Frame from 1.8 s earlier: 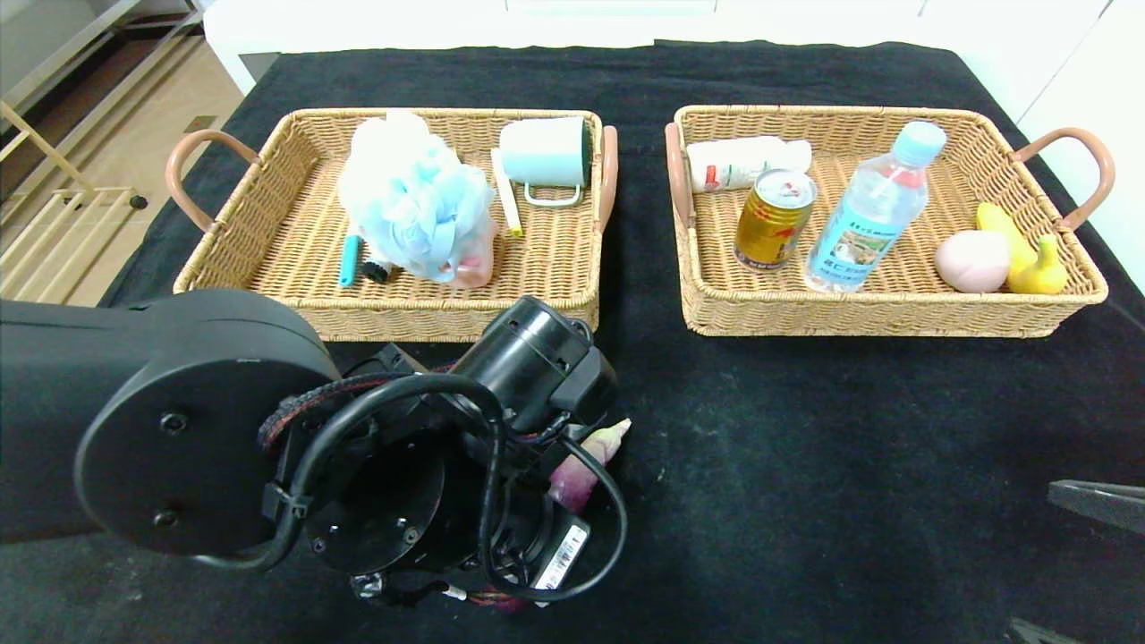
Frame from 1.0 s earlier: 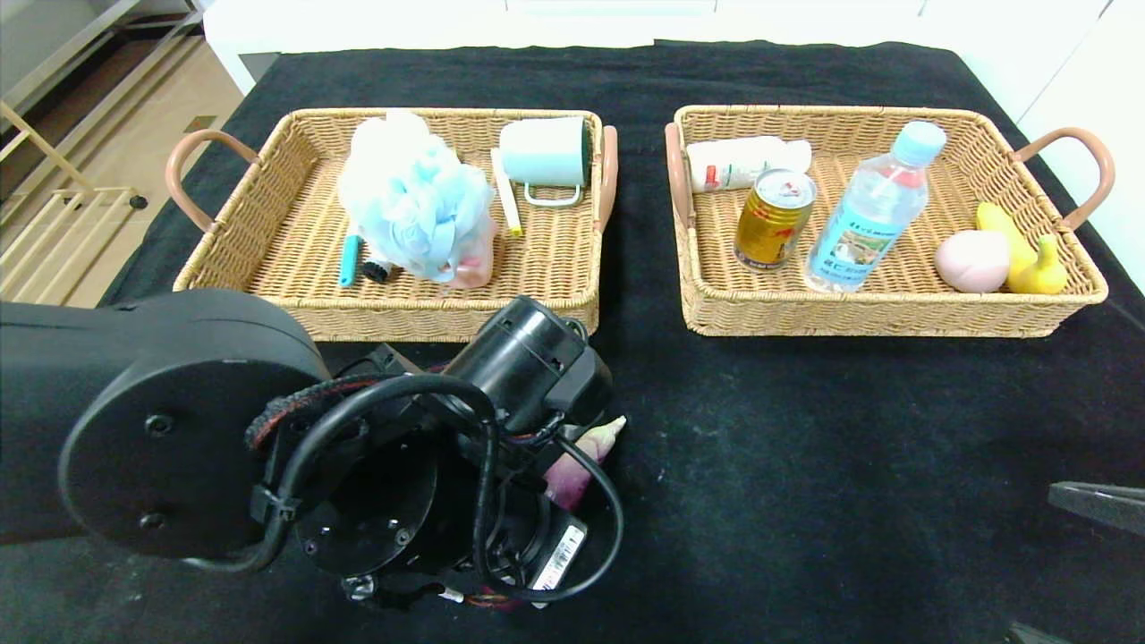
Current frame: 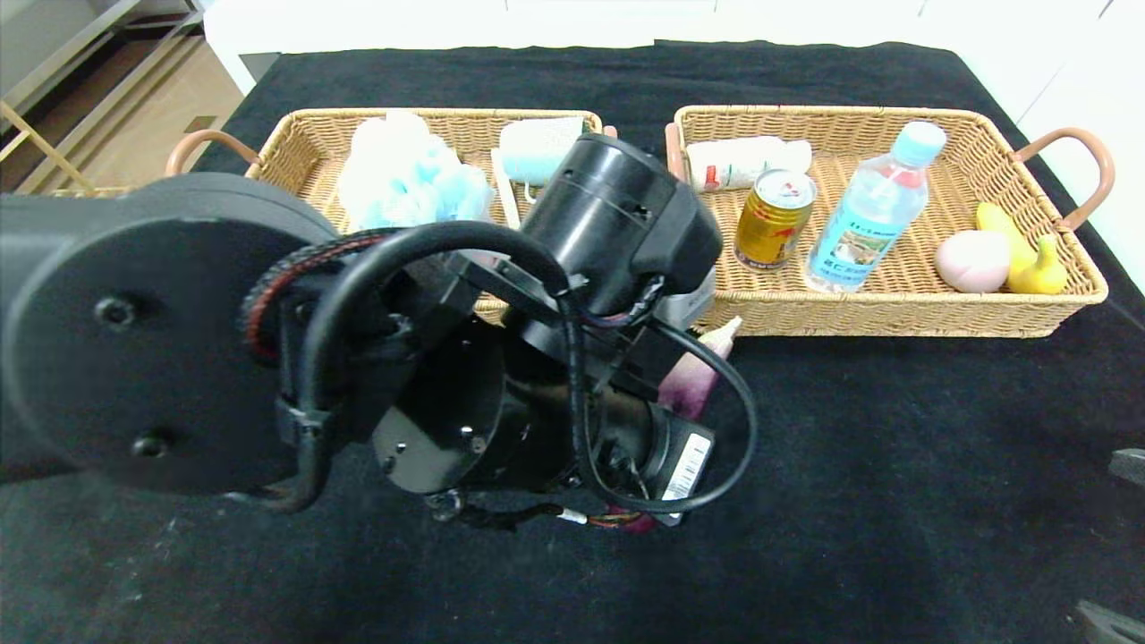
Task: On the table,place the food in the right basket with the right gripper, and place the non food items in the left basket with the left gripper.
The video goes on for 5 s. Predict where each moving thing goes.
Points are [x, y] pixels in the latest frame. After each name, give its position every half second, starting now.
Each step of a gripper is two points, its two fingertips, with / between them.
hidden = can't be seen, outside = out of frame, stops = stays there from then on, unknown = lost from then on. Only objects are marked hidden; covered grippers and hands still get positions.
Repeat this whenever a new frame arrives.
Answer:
purple eggplant: [667, 431] [709, 443] [751, 455] [759, 461] stops
robot's left gripper: [648, 433]/[696, 458] [715, 440]/[763, 465] [734, 448]/[781, 473] [720, 441]/[796, 482] [698, 414]/[801, 466] [588, 406]/[698, 466] [424, 442]/[513, 536] [350, 440]/[429, 541] [376, 418]/[458, 513] stops
robot's right gripper: [1089, 606]/[1122, 462] [1143, 604]/outside outside [1143, 610]/outside outside [1092, 577]/[1117, 449] [1007, 558]/[1048, 463] [945, 499]/[1022, 453] [846, 439]/[962, 436] [771, 412]/[897, 441] [713, 437]/[830, 464]

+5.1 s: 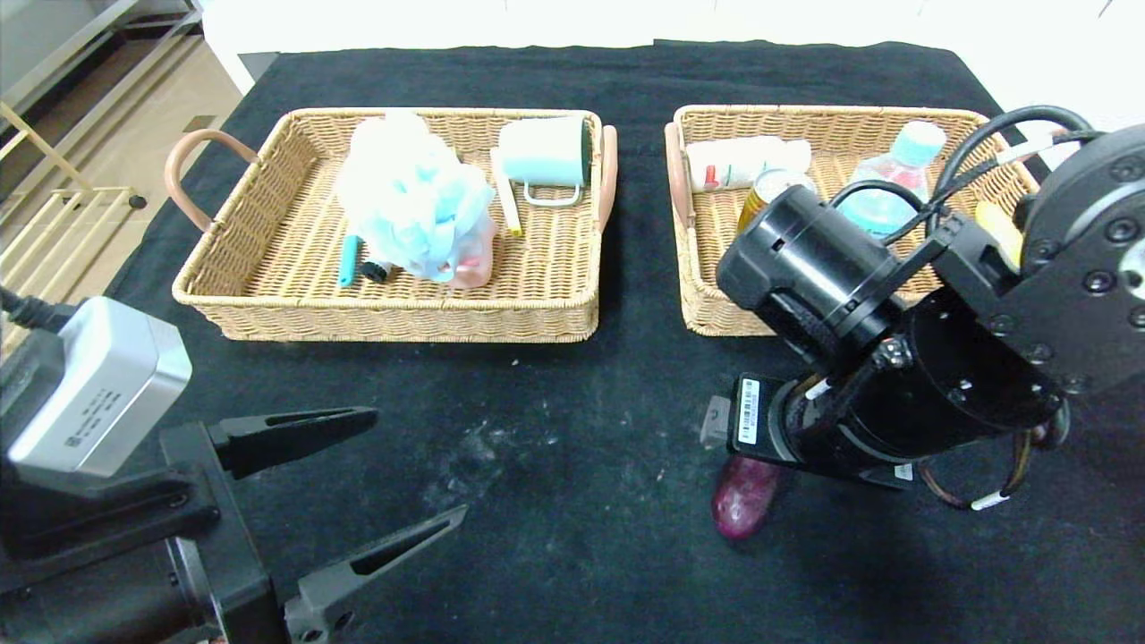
purple eggplant: [759, 462] [759, 462] [759, 464] [760, 463] [809, 437] [920, 370] [1011, 261] [1016, 197] [988, 193] [954, 207] [920, 220]
robot's left gripper: [371, 419]/[453, 519] [366, 416]/[448, 517] [371, 421]/[450, 526] [372, 424]/[451, 530] [372, 423]/[451, 528] [376, 425]/[455, 529] [378, 426]/[457, 530] [378, 427]/[456, 531] [379, 430]/[458, 535] [382, 434]/[460, 541] [382, 426]/[462, 531]
robot's right gripper: [710, 441]/[826, 469] [704, 455]/[813, 481] [730, 467]/[782, 479] [729, 468]/[781, 480] [765, 450]/[823, 461] [900, 368]/[962, 374] [997, 254]/[1059, 260] [980, 191]/[1035, 199] [965, 193]/[1039, 203] [967, 189]/[1068, 204] [1028, 218]/outside

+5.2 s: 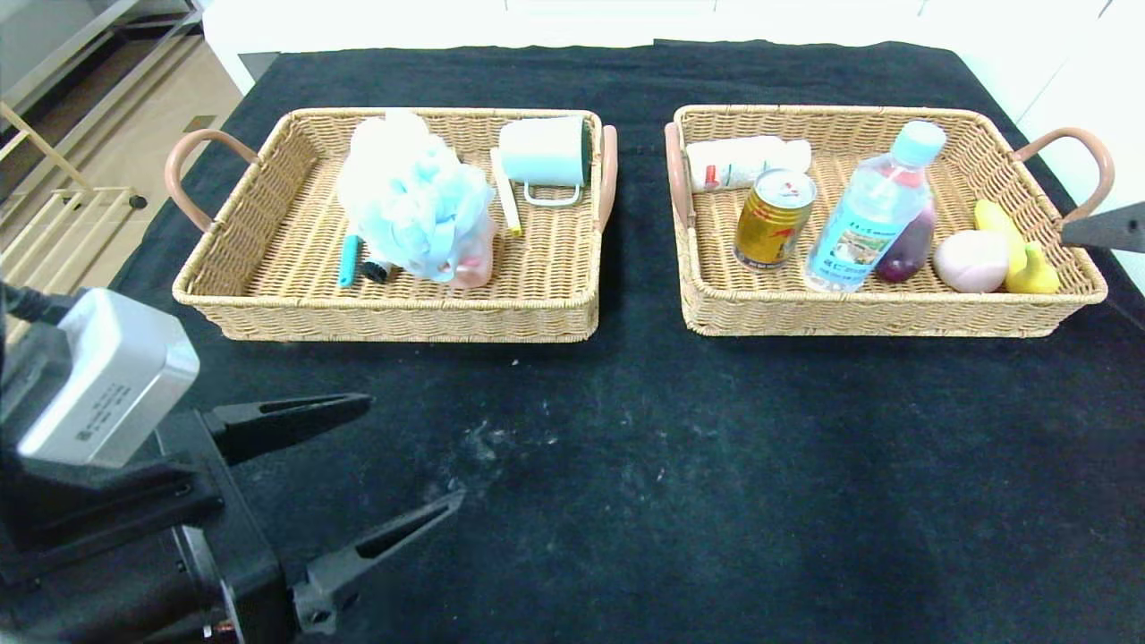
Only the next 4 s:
robot's left gripper: [359, 400]/[448, 496] [216, 431]/[323, 515] outside outside outside outside outside outside outside
robot's right gripper: [1077, 241]/outside outside outside outside outside outside outside outside outside

